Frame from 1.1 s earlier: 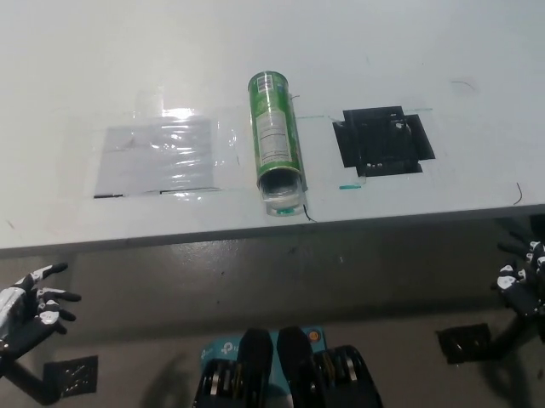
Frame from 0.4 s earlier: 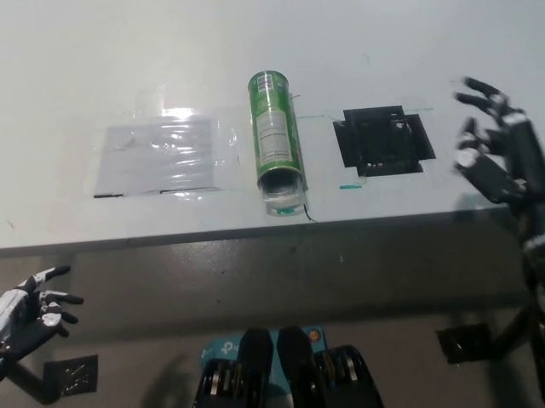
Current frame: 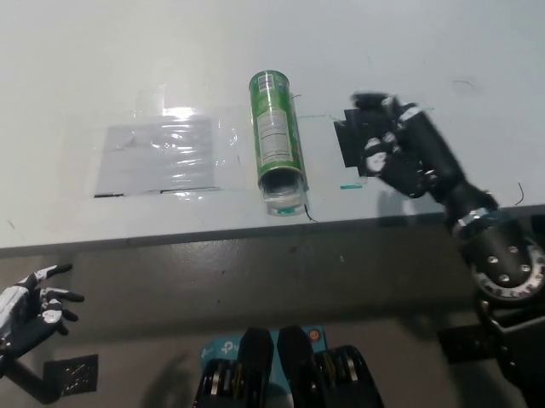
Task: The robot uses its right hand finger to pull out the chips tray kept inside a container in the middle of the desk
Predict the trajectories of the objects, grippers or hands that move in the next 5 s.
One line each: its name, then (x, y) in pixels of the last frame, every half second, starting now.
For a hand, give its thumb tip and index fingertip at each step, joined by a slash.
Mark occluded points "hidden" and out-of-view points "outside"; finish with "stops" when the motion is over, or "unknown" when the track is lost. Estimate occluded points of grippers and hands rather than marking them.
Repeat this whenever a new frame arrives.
clear plastic chips tray: (277, 150) (277, 150) (277, 150) (277, 150) (277, 151) (278, 155) (277, 162) (278, 171) (280, 181) (281, 192) (282, 201)
left robot hand: (67, 332)/(72, 266) (70, 323)/(72, 256) (67, 313)/(68, 247) (68, 309)/(72, 243) (65, 304)/(70, 238) (59, 296)/(66, 232) (60, 282)/(68, 219) (60, 279)/(69, 216) stops
right robot hand: (372, 139)/(352, 97) (338, 150)/(314, 126) (315, 174)/(290, 161) (290, 187)/(267, 177) (294, 193)/(266, 181) (299, 206)/(273, 192) (295, 217)/(267, 209) (300, 234)/(269, 225) (305, 249)/(274, 239) (307, 263)/(275, 253) (307, 274)/(276, 263)

